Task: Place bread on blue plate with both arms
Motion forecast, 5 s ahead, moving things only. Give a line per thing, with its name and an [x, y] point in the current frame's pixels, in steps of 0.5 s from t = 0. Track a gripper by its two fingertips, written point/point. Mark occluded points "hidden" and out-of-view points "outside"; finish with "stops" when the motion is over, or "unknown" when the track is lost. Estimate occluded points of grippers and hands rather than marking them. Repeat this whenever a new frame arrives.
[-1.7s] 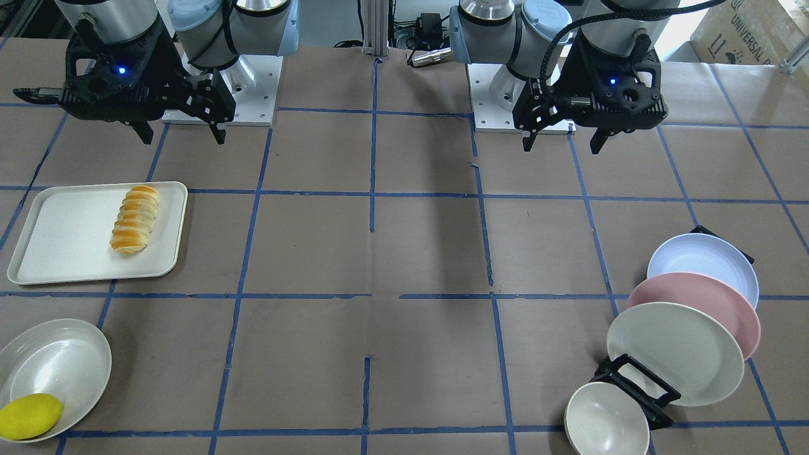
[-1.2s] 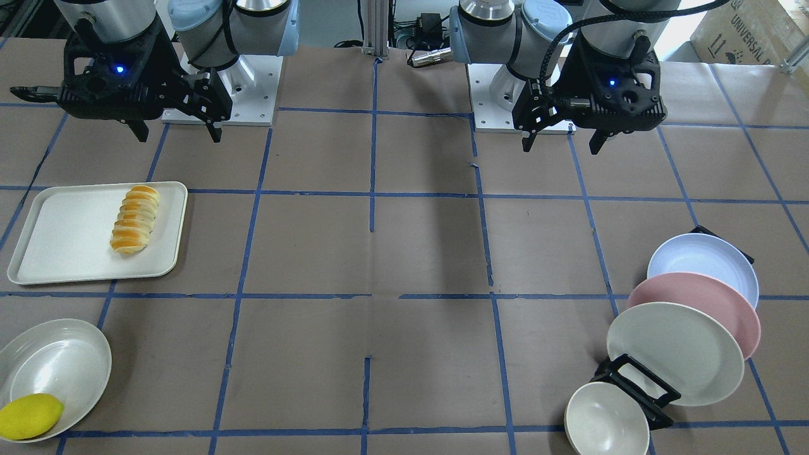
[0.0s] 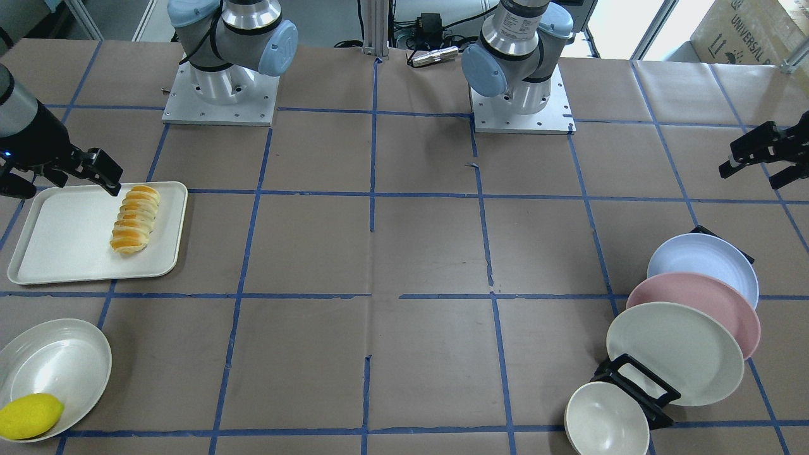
ridged bread loaf: [135, 217] [135, 217] [135, 217] [135, 217] [135, 217] [135, 217] [132, 217] [117, 214] [102, 211] [102, 192] [103, 172]
blue plate: [703, 273] [703, 273] [703, 273] [703, 273] [702, 271] [699, 264] [695, 249] [686, 212] [678, 175] [600, 179] [515, 187]
robot's left gripper: [770, 185]/[724, 175] [805, 234]/[769, 221] [783, 284]/[754, 272] [750, 307]/[724, 294] [742, 306]/[721, 296] [732, 299]/[728, 297] [741, 286]/[739, 285] [755, 244]/[753, 243] [733, 204]/[731, 202] [637, 195]/[635, 194] [552, 211]/[549, 210]
robot's right gripper: [118, 192]/[69, 183] [148, 220]/[105, 211] [143, 232]/[103, 223] [154, 231]/[116, 223] [155, 228]/[117, 220] [154, 224]/[114, 217] [149, 224]/[123, 220] [136, 224]/[130, 223] [112, 216]/[106, 215] [58, 188]/[51, 187] [71, 161]/[63, 160]

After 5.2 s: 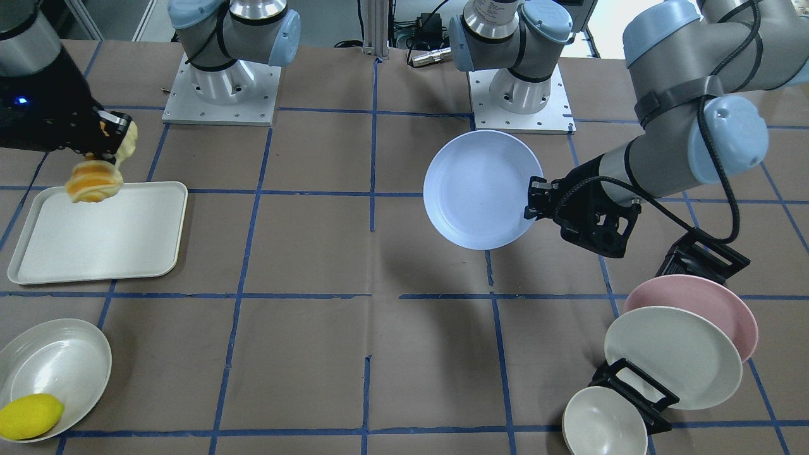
ridged bread loaf: [104, 164] [175, 193] [236, 218] [274, 236] [295, 252] [312, 265] [343, 276] [372, 287] [376, 287] [381, 288] [385, 289]
blue plate: [483, 190] [442, 220] [408, 247] [391, 268] [381, 287] [379, 298] stops
robot's left gripper: [531, 215]/[528, 214] [477, 243]/[475, 242] [447, 274]/[444, 272] [425, 295]/[423, 294] [423, 317]/[419, 315] [456, 330]/[426, 318] [519, 297]/[472, 285] [560, 256]/[507, 246] [565, 226]/[510, 217] [555, 216]/[498, 208] [553, 203]/[495, 195]
robot's right gripper: [108, 166]/[100, 166] [193, 201]/[186, 200] [242, 219]/[235, 219] [286, 236]/[280, 237] [295, 246]/[288, 246] [311, 259]/[305, 260] [355, 281]/[350, 281] [371, 281]/[366, 281] [378, 283]/[372, 283] [391, 284]/[367, 283] [400, 286]/[352, 285]

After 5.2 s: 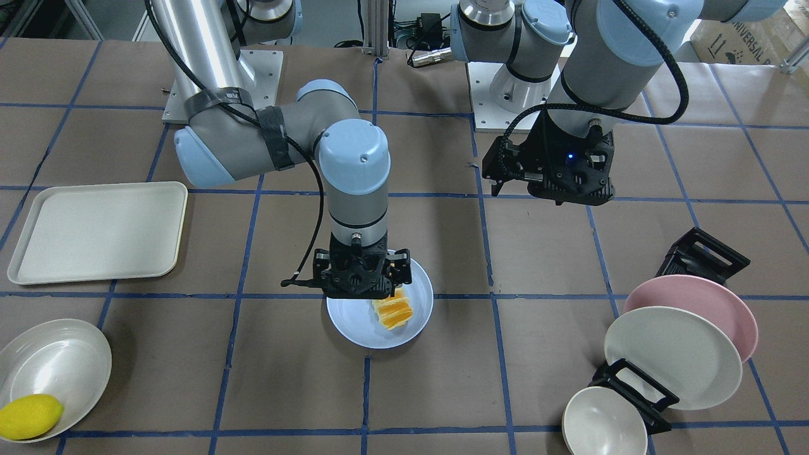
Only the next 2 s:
robot's left gripper: [553, 201]/[496, 193] [559, 203]/[501, 195] [567, 200]/[508, 192] [569, 182]/[509, 174] [570, 168]/[510, 161]
robot's right gripper: [389, 291]/[338, 290] [309, 287]/[247, 282] [203, 262]/[141, 244] [179, 200]/[114, 188] [200, 155]/[135, 149]

